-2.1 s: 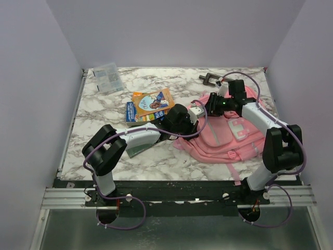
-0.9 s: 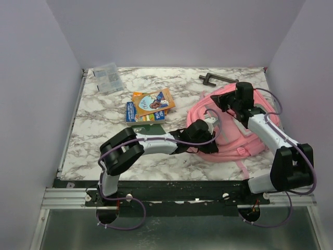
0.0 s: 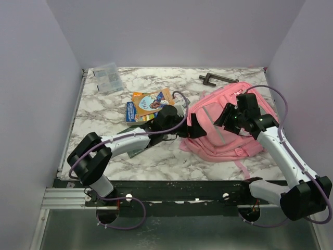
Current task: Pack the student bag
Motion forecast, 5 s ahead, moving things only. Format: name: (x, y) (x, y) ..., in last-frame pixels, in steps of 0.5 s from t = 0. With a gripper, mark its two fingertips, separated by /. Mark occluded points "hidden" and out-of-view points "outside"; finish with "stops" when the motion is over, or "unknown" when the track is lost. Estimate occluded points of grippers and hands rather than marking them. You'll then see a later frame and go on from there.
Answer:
pink backpack: (229, 123) (231, 122) (232, 121) (232, 121) (233, 119) (233, 119) (232, 119) (226, 116) (225, 116) (224, 116) (221, 120)
robot's left gripper: (196, 133)/(207, 134) (201, 128)/(207, 127) (204, 125)/(204, 125) (203, 119)/(204, 119) (202, 131)/(209, 127) (204, 130)/(211, 125) (205, 126)/(205, 126) (202, 121)/(202, 120) (202, 118)/(203, 118) (204, 116)/(204, 116) (203, 120)/(203, 120)
robot's right gripper: (215, 124)/(223, 128) (214, 140)/(222, 143) (211, 146)/(221, 149) (212, 143)/(222, 146) (213, 144)/(220, 147) (215, 144)/(215, 144) (214, 144)/(214, 144) (222, 138)/(222, 139) (220, 131)/(229, 134) (210, 126)/(224, 129) (213, 121)/(227, 125)

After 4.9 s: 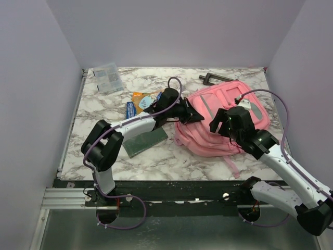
pink backpack: (221, 118) (222, 127) (222, 134) (223, 135) (224, 133) (229, 131) (212, 121) (214, 122) (215, 123) (215, 125) (215, 129)
robot's left gripper: (204, 118)/(204, 118) (204, 129)/(204, 129) (193, 139)/(199, 139) (155, 123)/(169, 124) (147, 132)/(162, 132) (147, 135)/(162, 135) (160, 135)/(170, 130) (166, 127)/(173, 123) (174, 116)/(178, 117) (181, 117)/(185, 117) (186, 116)/(186, 116)
robot's right gripper: (211, 124)/(225, 127) (213, 117)/(228, 122) (206, 115)/(223, 118) (191, 117)/(208, 119) (189, 123)/(202, 125) (201, 122)/(201, 122) (196, 121)/(196, 121) (200, 124)/(200, 124) (202, 124)/(203, 124) (204, 125)/(204, 125) (201, 128)/(209, 127)

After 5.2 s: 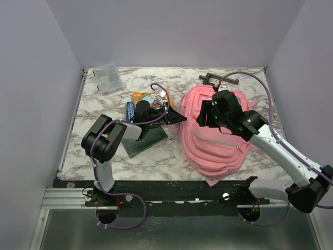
pink backpack: (215, 130) (216, 131) (217, 130) (217, 126) (217, 120) stops
robot's left gripper: (186, 118)/(187, 118) (171, 120)/(175, 120) (161, 126)/(167, 126) (159, 129)/(166, 130) (175, 124)/(181, 127) (181, 121)/(187, 122) (185, 121)/(190, 120) (186, 123)/(188, 122) (187, 124)/(189, 123) (189, 125)/(190, 124) (190, 126)/(190, 126)
robot's right gripper: (197, 120)/(208, 120) (185, 118)/(196, 120) (182, 125)/(190, 126) (191, 121)/(191, 121) (202, 112)/(202, 112) (200, 113)/(200, 113) stops

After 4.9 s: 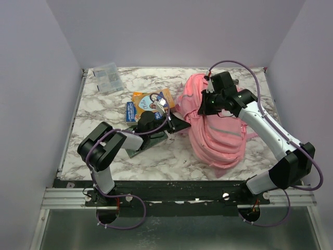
robot's left gripper: (190, 124)/(190, 124) (191, 130)/(191, 130) (192, 138)/(192, 138) (189, 143)/(189, 143) (186, 143)/(186, 143) (184, 144)/(184, 144) (183, 144)/(183, 144) (183, 142)/(183, 142) (189, 147)/(189, 147) (193, 151)/(193, 151) (198, 148)/(198, 148)
robot's right gripper: (199, 113)/(199, 113) (200, 110)/(200, 110) (205, 103)/(205, 103) (199, 105)/(207, 107) (184, 130)/(194, 127) (184, 142)/(193, 137) (190, 142)/(191, 141) (188, 136)/(188, 136) (185, 120)/(185, 120) (184, 103)/(184, 103) (190, 92)/(190, 92)

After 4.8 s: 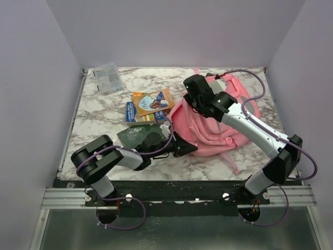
pink backpack: (215, 117) (214, 116) (214, 120) (213, 123) (208, 121) (208, 120) (207, 117) (207, 114) stops
robot's left gripper: (197, 148)/(197, 148) (200, 146)/(200, 146) (187, 152)/(191, 149) (190, 130)/(199, 132) (194, 126)/(195, 126) (193, 120)/(193, 120) (194, 115)/(194, 115) (198, 103)/(198, 103) (207, 104)/(207, 104) stops
robot's right gripper: (188, 94)/(188, 94) (190, 90)/(190, 90) (191, 101)/(191, 101) (189, 104)/(189, 104) (193, 105)/(200, 106) (196, 146)/(206, 144) (197, 141)/(204, 141) (200, 136)/(208, 136) (204, 135)/(209, 135) (209, 136)/(209, 136) (201, 134)/(202, 134)

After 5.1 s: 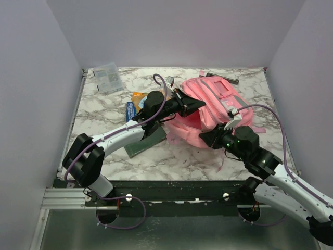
pink backpack: (209, 113) (206, 112) (201, 114) (216, 124) (228, 129) (225, 130) stops
robot's left gripper: (205, 103)/(205, 103) (201, 102)/(201, 102) (191, 100)/(191, 99) (209, 114)/(209, 114) (211, 125)/(212, 124) (194, 127)/(199, 123) (160, 123)/(166, 124) (139, 116)/(153, 124) (137, 121)/(152, 127) (137, 122)/(152, 128) (134, 119)/(149, 122)
robot's right gripper: (201, 133)/(202, 133) (203, 134)/(203, 134) (223, 142)/(224, 142) (231, 118)/(243, 124) (219, 118)/(234, 121) (199, 121)/(216, 121) (167, 107)/(183, 108) (166, 102)/(177, 110) (171, 103)/(177, 111) (168, 104)/(169, 105) (178, 98)/(178, 98)

